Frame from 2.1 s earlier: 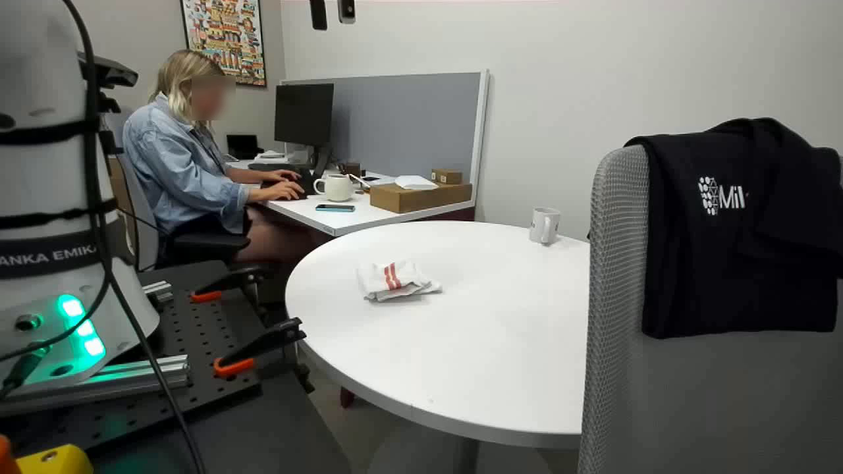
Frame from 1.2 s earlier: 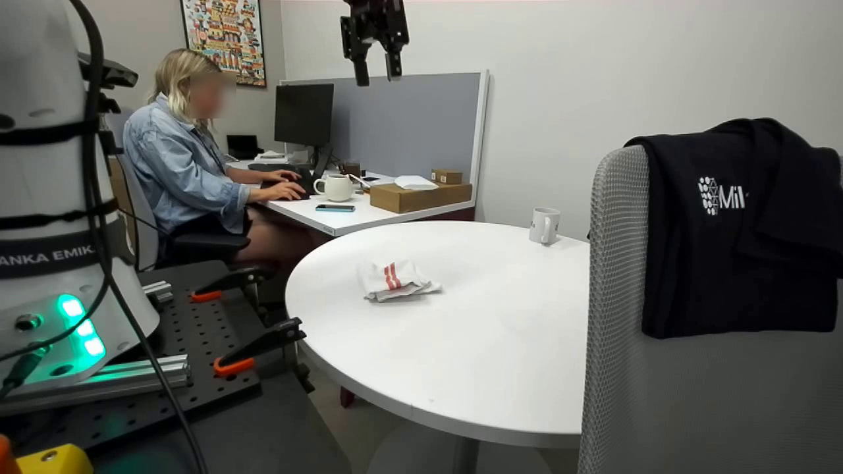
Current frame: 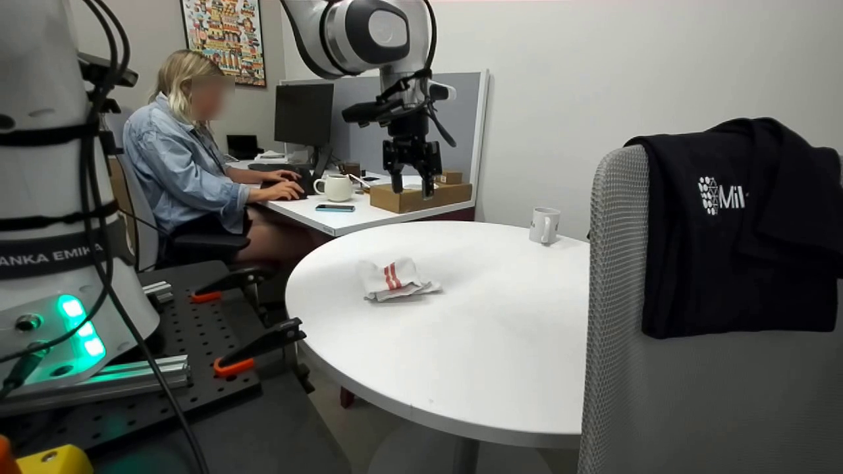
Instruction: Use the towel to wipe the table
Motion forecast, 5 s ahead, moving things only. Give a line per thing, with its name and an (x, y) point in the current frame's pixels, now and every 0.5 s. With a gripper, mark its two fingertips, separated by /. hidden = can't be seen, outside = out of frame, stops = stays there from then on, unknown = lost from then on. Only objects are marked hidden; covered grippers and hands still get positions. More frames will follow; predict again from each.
white towel with red stripes: (396, 280) (396, 280) (396, 280) (396, 280) (397, 281) (401, 281) (412, 277) (429, 275) (467, 285) (474, 312) (441, 306)
gripper: (428, 200)/(401, 194) (422, 224)/(394, 218) (410, 248)/(382, 242) (407, 272)/(378, 265) (402, 281)/(383, 276) (394, 281)/(391, 280) (397, 279)/(395, 279) (421, 273)/(420, 272) (468, 286)/(467, 285) (498, 325)/(497, 324) (424, 305)/(423, 304)

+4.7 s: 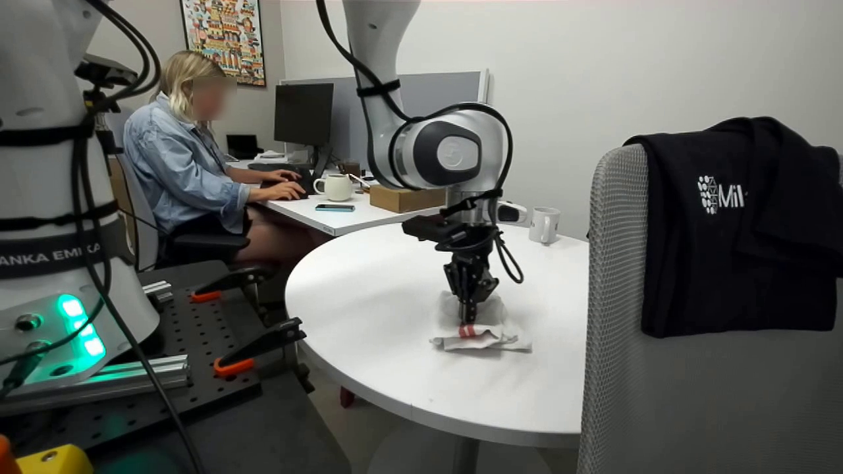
white towel with red stripes: (477, 325) (416, 290) (431, 269) (409, 257) (373, 263) (383, 279) (435, 283) (435, 265) (397, 245) (385, 243) (412, 248)
gripper: (468, 323)/(467, 323) (409, 288)/(408, 288) (429, 269)/(428, 269) (406, 257)/(405, 257) (366, 262)/(365, 262) (381, 280)/(379, 280) (435, 282)/(434, 282) (440, 265)/(439, 265) (391, 244)/(390, 244) (379, 242)/(378, 242) (405, 245)/(404, 245)

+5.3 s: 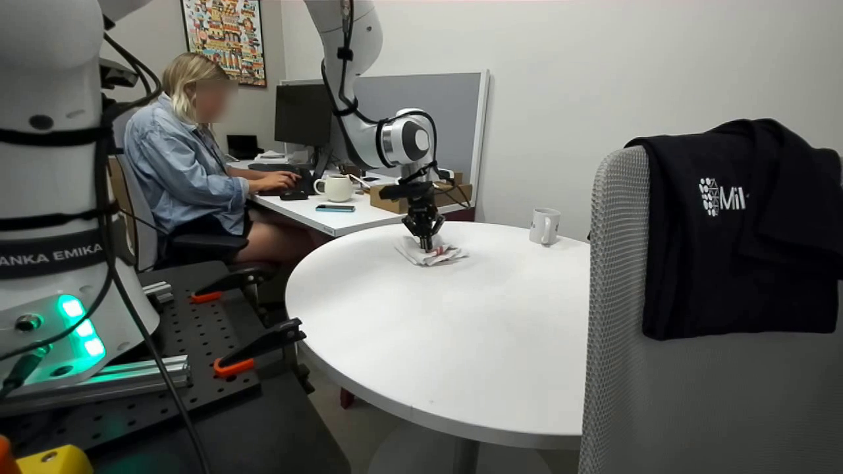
white towel with red stripes: (429, 252) (463, 280) (497, 309) (501, 351) (444, 334) (393, 295) (360, 276) (368, 291) (413, 333) (416, 343) (416, 341)
gripper: (429, 250)/(428, 250) (469, 274)/(467, 274) (489, 308)/(488, 308) (496, 348)/(495, 348) (439, 333)/(438, 332) (389, 293)/(388, 293) (355, 273)/(354, 273) (365, 288)/(364, 288) (408, 329)/(407, 328) (421, 335)/(410, 329) (452, 273)/(424, 264)

